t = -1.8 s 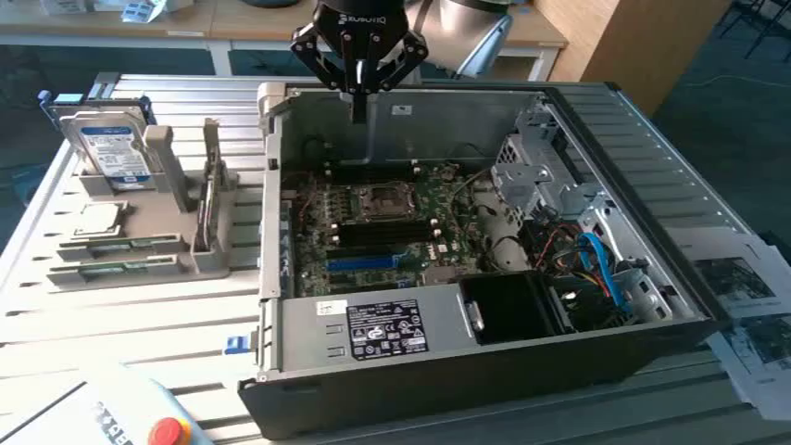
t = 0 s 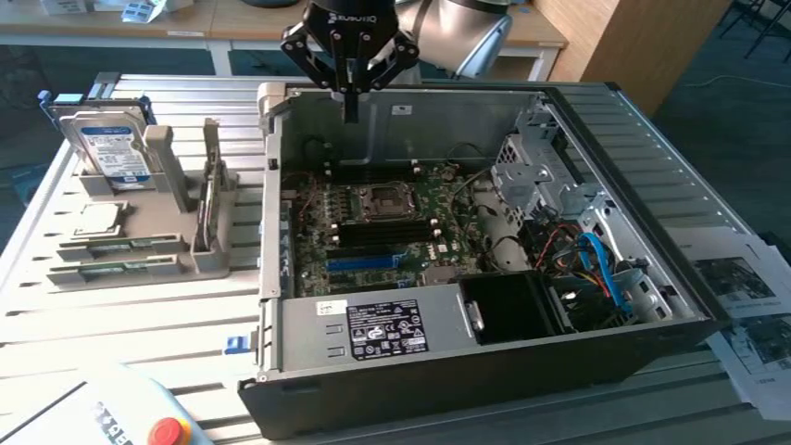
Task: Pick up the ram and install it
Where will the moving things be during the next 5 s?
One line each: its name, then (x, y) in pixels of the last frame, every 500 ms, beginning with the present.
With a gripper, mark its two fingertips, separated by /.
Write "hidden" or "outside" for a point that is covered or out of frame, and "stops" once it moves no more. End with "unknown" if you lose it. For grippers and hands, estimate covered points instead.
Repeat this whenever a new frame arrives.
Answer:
gripper: (353, 132)/(353, 132) (340, 130)/(340, 130) (331, 130)/(331, 130) (322, 129)/(322, 129) (311, 128)/(310, 128) (299, 128)/(299, 128) (288, 127)/(287, 127) (275, 126)/(275, 126) (264, 125)/(264, 125) (252, 124)/(252, 124) (241, 123)/(241, 123)

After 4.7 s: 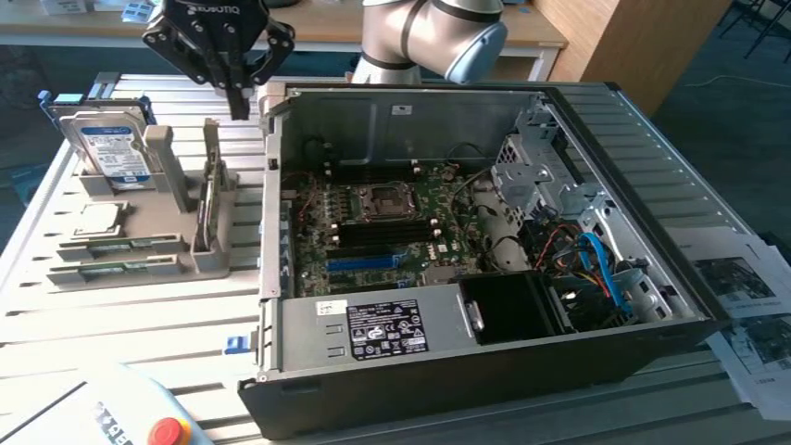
gripper: (247, 124)/(247, 124) (236, 123)/(236, 123) (225, 122)/(225, 122) (215, 121)/(214, 121) (205, 120)/(205, 120) (197, 119)/(197, 119) (189, 118)/(189, 118) (180, 117)/(180, 117) (170, 116)/(170, 116) (159, 115)/(159, 115) (148, 113)/(148, 113)

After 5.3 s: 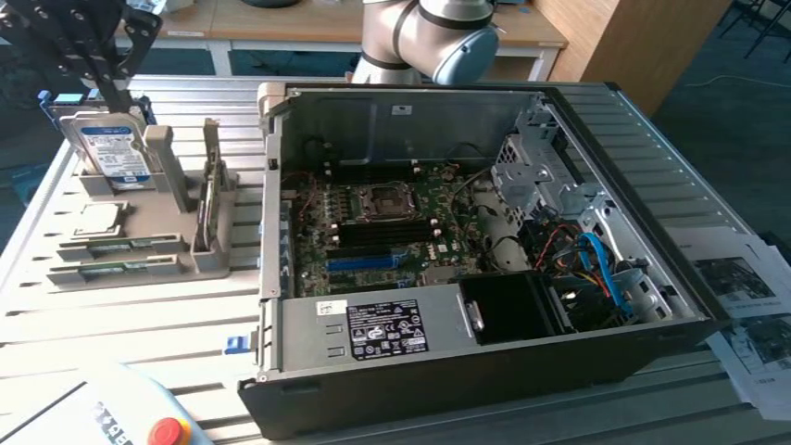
gripper: (141, 113)/(141, 113) (130, 112)/(130, 112) (120, 112)/(120, 112) (119, 111)/(119, 111) (117, 111)/(117, 111) (110, 111)/(110, 111) stops

